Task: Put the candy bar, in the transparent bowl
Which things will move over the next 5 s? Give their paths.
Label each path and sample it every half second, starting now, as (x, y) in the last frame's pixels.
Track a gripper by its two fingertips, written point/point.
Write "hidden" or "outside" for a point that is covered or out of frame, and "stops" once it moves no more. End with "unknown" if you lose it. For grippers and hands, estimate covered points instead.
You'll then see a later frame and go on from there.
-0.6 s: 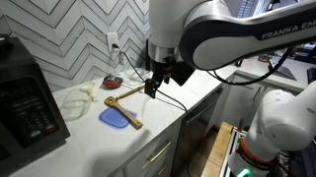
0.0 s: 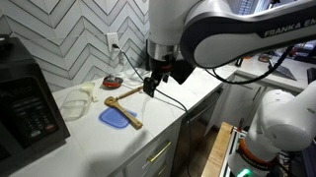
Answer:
gripper: (165, 82)/(152, 95) (140, 46)/(127, 63) (110, 5)/(91, 18) (88, 6)/(70, 22) (2, 4)/outside (0, 2)/outside outside outside outside outside outside

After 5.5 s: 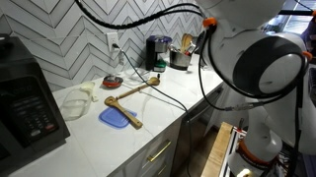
blue wrapped candy bar: hidden (14, 3) (24, 4) (73, 7) (89, 12) (102, 18) (128, 18) (149, 32) (151, 43) (146, 41) (141, 40)
gripper: outside outside outside (81, 2)/(81, 2) (106, 19)/(105, 19) (105, 19)/(105, 19) (132, 14)/(132, 14) (152, 28)/(151, 28) (152, 43)/(152, 43) (147, 37)/(147, 37) (144, 38)/(144, 38)

